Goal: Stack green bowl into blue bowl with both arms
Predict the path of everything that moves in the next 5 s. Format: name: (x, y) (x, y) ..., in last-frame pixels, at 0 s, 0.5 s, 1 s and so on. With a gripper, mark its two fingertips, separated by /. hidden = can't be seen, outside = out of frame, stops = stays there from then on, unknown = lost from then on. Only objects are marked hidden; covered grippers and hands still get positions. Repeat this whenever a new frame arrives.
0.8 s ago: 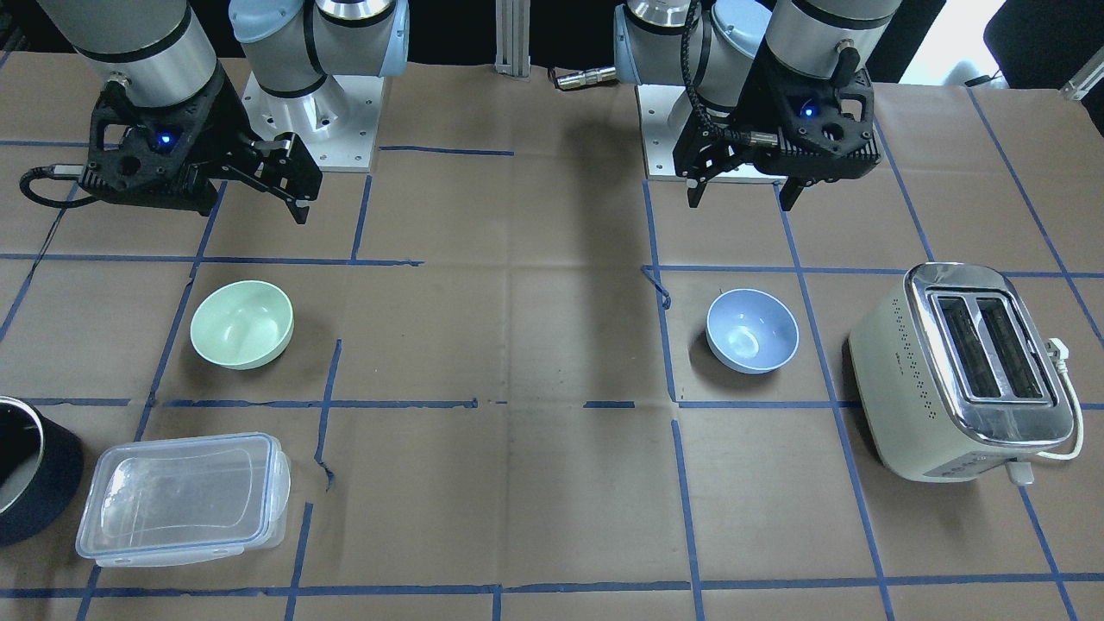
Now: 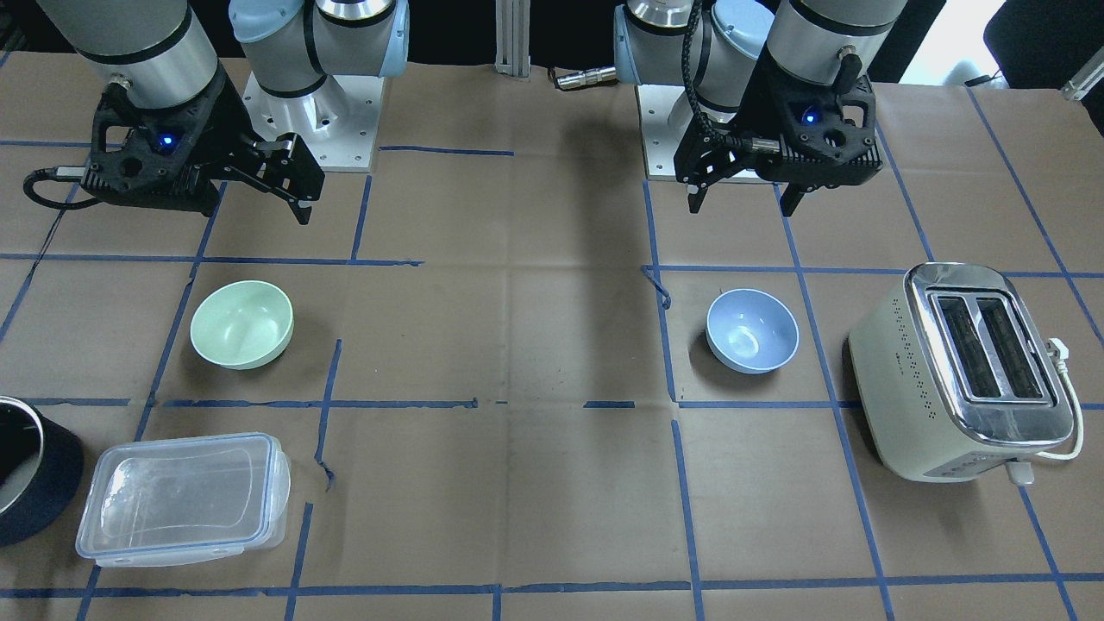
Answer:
green bowl: (242, 324) (242, 324) (242, 324) (242, 324) (242, 324) (239, 324) (234, 323) (230, 323) (200, 305) (167, 284) (156, 273)
blue bowl: (752, 331) (752, 331) (752, 331) (752, 331) (749, 334) (707, 347) (639, 369) (571, 391) (543, 393) (522, 393) (504, 393)
robot's left gripper: (782, 212)/(698, 209) (778, 240)/(702, 239) (743, 300)/(681, 300) (725, 327)/(669, 326) (710, 333)/(685, 333) (701, 333)/(698, 333) (654, 354)/(651, 354) (523, 385)/(520, 385) (469, 385)/(467, 385) (476, 378)/(449, 374) (543, 338)/(472, 330)
robot's right gripper: (303, 215)/(216, 208) (273, 219)/(186, 209) (155, 223)/(67, 218) (131, 234)/(54, 235) (192, 278)/(127, 282) (232, 303)/(173, 307) (218, 318)/(162, 319) (191, 325)/(188, 325) (144, 321)/(142, 321) (92, 280)/(89, 280) (103, 275)/(100, 275)

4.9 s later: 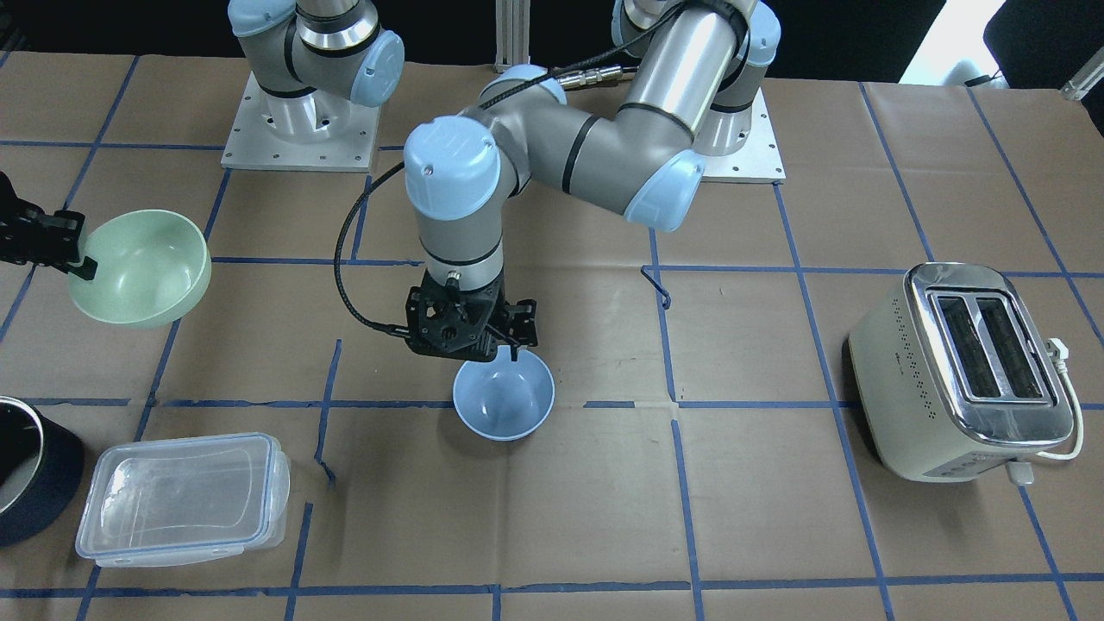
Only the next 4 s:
green bowl: (140, 267) (235, 298) (332, 326) (433, 350) (504, 369) (502, 375) (502, 384) stops
robot's left gripper: (526, 348)/(458, 340) (664, 247)/(585, 239) (751, 197)/(670, 190) (758, 198)/(677, 193) stops
robot's right gripper: (95, 273)/(92, 273) (187, 299)/(184, 299) (344, 331)/(341, 331) (450, 349)/(447, 348) (457, 363)/(454, 363) (459, 373)/(454, 372) (474, 384)/(433, 377) (436, 336)/(361, 323) (306, 246)/(222, 238)

